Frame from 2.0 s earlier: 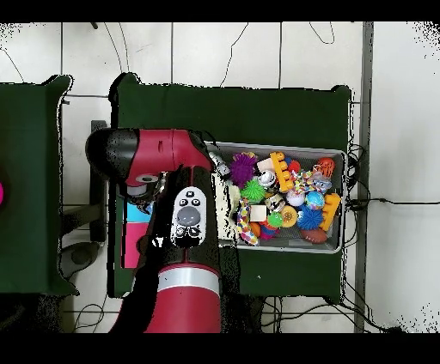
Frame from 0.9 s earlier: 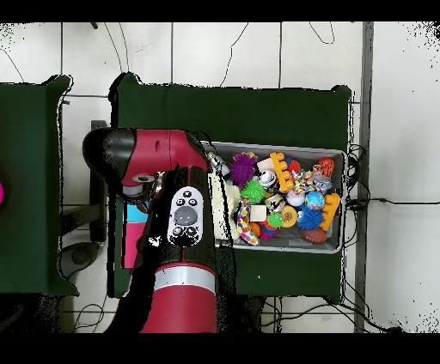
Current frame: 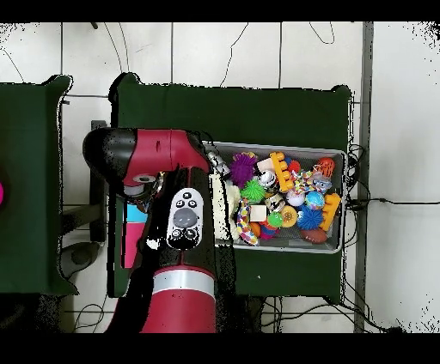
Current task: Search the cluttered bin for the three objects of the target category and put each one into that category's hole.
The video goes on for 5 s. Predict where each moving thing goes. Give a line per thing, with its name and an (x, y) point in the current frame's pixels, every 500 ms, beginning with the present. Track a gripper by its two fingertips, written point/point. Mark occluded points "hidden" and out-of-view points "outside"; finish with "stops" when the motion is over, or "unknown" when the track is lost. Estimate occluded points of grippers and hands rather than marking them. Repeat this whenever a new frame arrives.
gripper: (149, 200)/(164, 198) (141, 181)/(156, 180) (133, 159)/(150, 158) (167, 175)/(183, 173) (194, 183)/(210, 182) (215, 188)/(231, 188) (212, 197)/(227, 196) (219, 208)/(233, 206) (274, 217)/(290, 217) (322, 226)/(337, 225) (320, 222)/(335, 218)

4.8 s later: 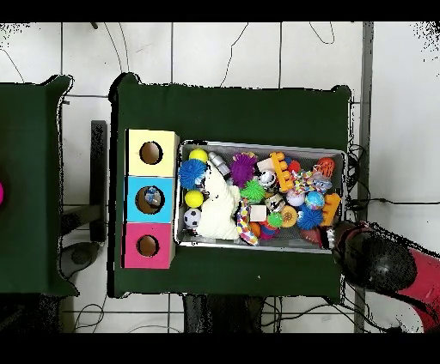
gripper: (324, 226)/(339, 223) (306, 215)/(321, 210) (297, 211)/(311, 205) (302, 204)/(316, 198) (311, 187)/(326, 181) (316, 166)/(331, 160) (315, 154)/(330, 147) (313, 141)/(328, 133) (322, 132)/(338, 124) (332, 143)/(348, 135) (326, 154)/(341, 147)

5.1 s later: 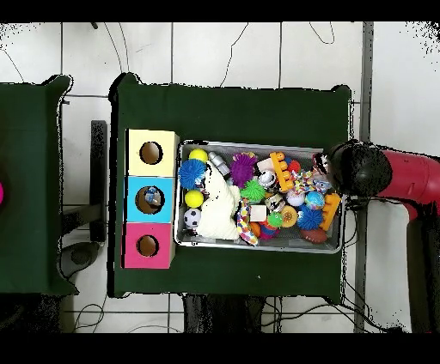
gripper: (326, 154)/(340, 148) (337, 158)/(351, 153) (331, 156)/(346, 151) (323, 158)/(337, 153) (315, 161)/(328, 157) (305, 166)/(318, 162) (297, 168)/(310, 163) (299, 168)/(311, 162) (306, 172)/(318, 164) (313, 174)/(325, 167) (310, 178)/(322, 171)

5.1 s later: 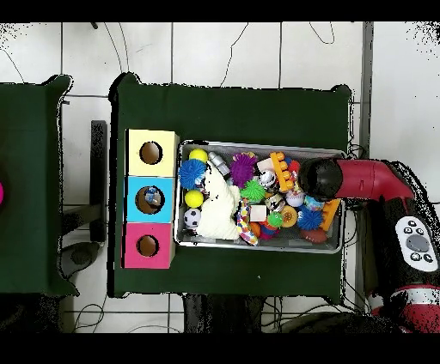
blue globe ball: (314, 202) (316, 213) (311, 231) (297, 235) stops
orange building block: (331, 212) (333, 216) (335, 223) (334, 218) (333, 215) stops
gripper: (310, 180)/(321, 173) (313, 193)/(325, 186) (320, 210)/(332, 203) (330, 215)/(342, 208) (333, 197)/(346, 191) (330, 186)/(343, 181) (320, 184)/(333, 179) (317, 182)/(329, 177) (305, 190)/(317, 185) (302, 196)/(315, 191) (311, 200)/(324, 195)

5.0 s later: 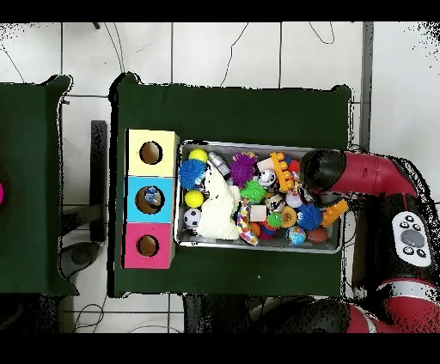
gripper: (311, 200)/(324, 195) (315, 201)/(328, 196) (314, 197)/(327, 192) (315, 192)/(327, 186) (316, 192)/(329, 187) (320, 195)/(333, 190) (322, 195)/(335, 190) (322, 191)/(335, 186) (321, 193)/(333, 188) (318, 191)/(330, 185) (316, 194)/(328, 188)

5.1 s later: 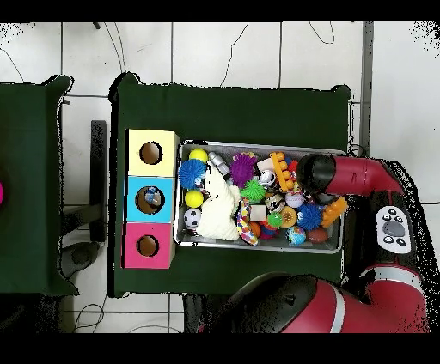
orange building block: (334, 212) (335, 214) (335, 213) (334, 214) (334, 214) (335, 220) (335, 229) stops
gripper: (316, 194)/(328, 189) (319, 196)/(332, 191) (323, 194)/(336, 188) (327, 195)/(340, 189) (325, 195)/(338, 190) (326, 197)/(338, 192) (325, 198)/(333, 195) (327, 198)/(327, 198) (327, 198)/(327, 198) (319, 200)/(331, 196) (319, 200)/(332, 196)

